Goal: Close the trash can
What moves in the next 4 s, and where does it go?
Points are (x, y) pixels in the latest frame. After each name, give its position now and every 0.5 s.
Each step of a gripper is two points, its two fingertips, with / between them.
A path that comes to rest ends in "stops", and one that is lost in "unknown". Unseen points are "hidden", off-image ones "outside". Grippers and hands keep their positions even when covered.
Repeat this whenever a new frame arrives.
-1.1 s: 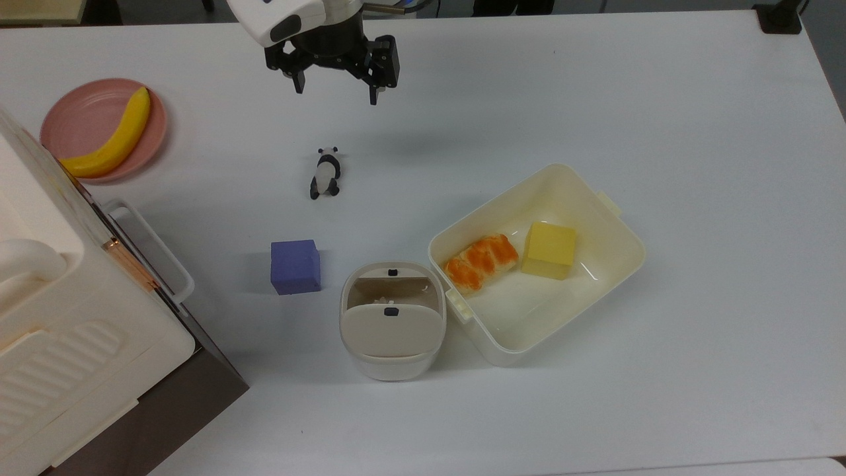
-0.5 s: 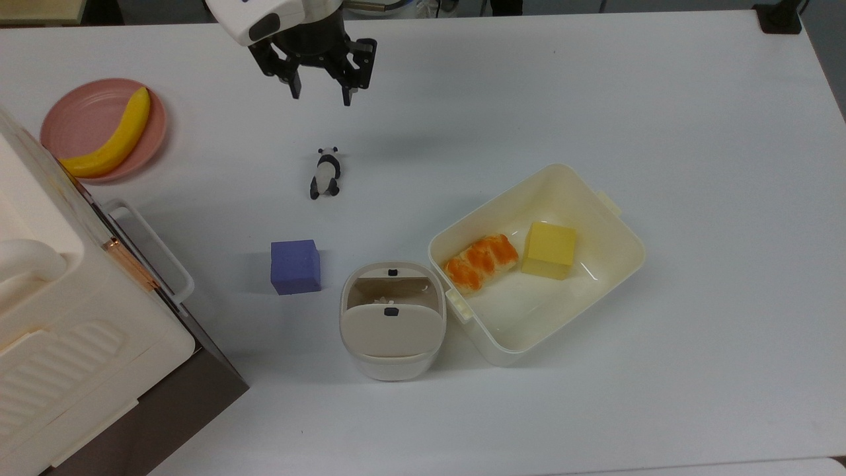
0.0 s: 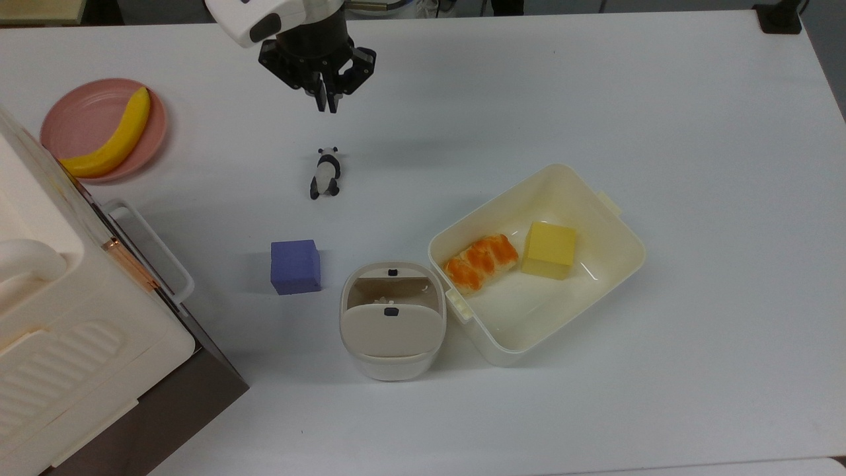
gripper: (324, 106)/(335, 108) (326, 146)/(333, 146) (351, 253)/(352, 253) (417, 334)/(418, 334) (398, 308)/(399, 308) (387, 296)/(388, 296) (394, 295)/(395, 295) (357, 165)/(384, 167) (299, 52)/(373, 52)

